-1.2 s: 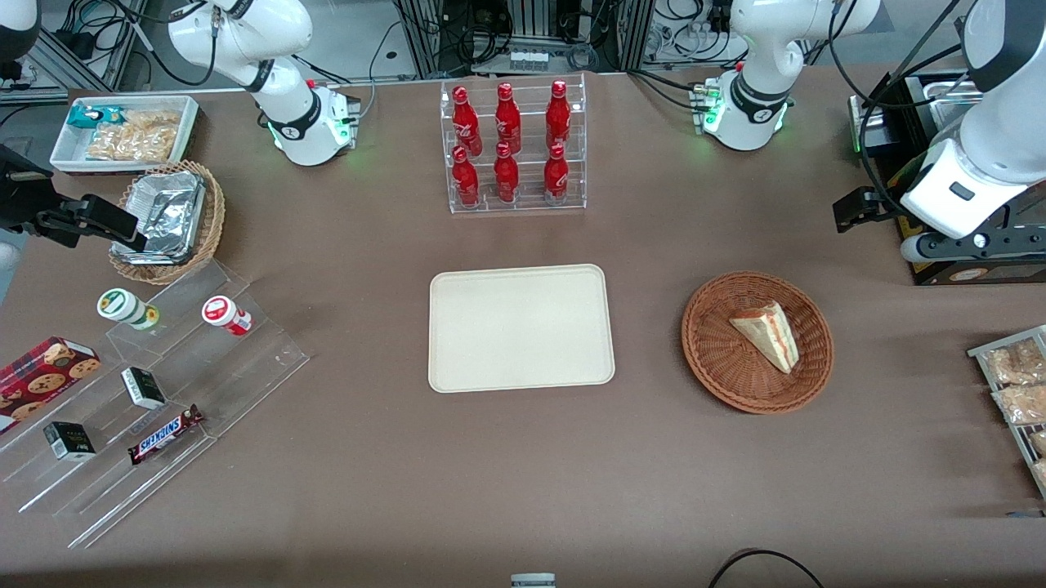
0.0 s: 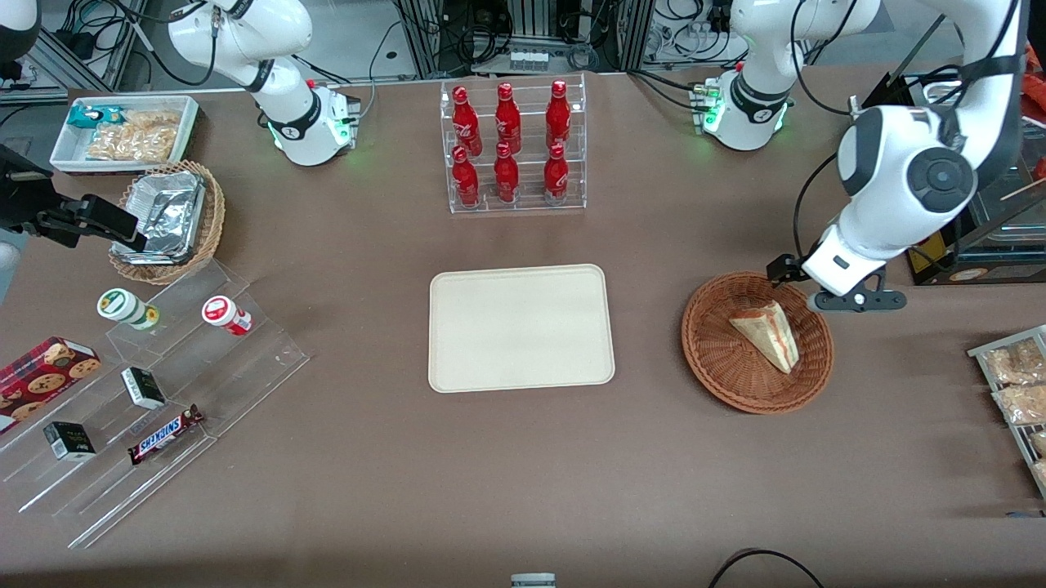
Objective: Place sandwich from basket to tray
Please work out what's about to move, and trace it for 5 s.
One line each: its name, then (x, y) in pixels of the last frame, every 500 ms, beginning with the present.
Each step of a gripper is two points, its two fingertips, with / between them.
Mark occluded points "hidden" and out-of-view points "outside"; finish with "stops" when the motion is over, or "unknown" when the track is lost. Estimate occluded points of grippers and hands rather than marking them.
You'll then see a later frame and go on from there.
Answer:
triangular sandwich: (768, 335) (768, 335) (768, 335) (768, 335) (769, 336) (754, 335) (697, 330) (614, 335) (555, 332) (527, 330) (522, 329)
gripper: (776, 284)/(827, 284) (769, 299)/(812, 284) (766, 326)/(792, 293) (758, 337)/(782, 304) (758, 336)/(773, 314) (763, 319)/(769, 313) (692, 308)/(699, 306) (606, 318)/(613, 316) (545, 312)/(552, 310) (519, 314)/(525, 313) (517, 312)/(524, 310)

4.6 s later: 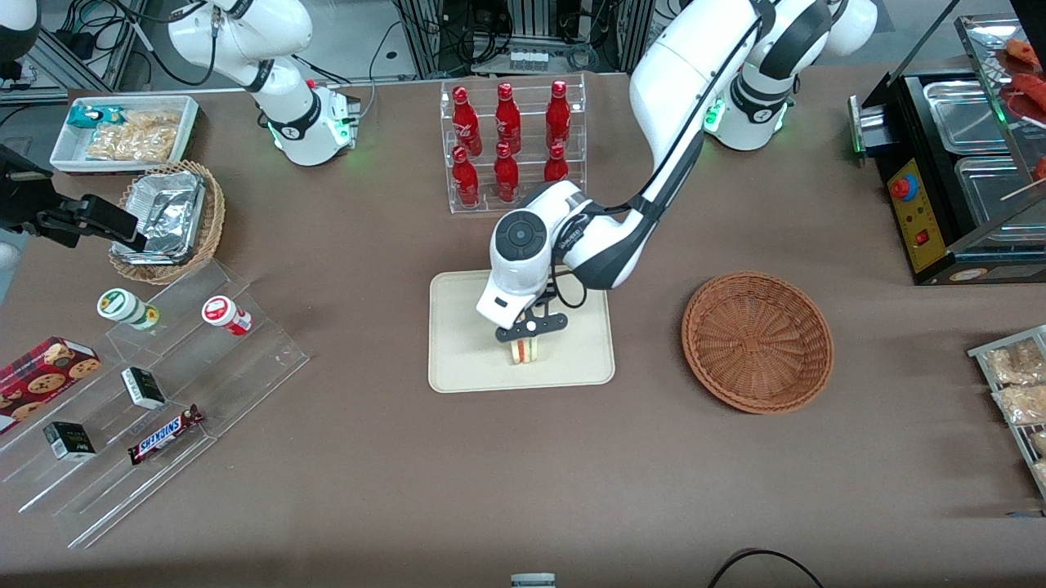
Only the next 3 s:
gripper: (517, 313)/(524, 311) (515, 312)/(526, 310) (494, 316)/(535, 307) (536, 305)/(583, 291) (638, 315)/(690, 305) (729, 292)/(785, 289) (780, 256)/(840, 256)

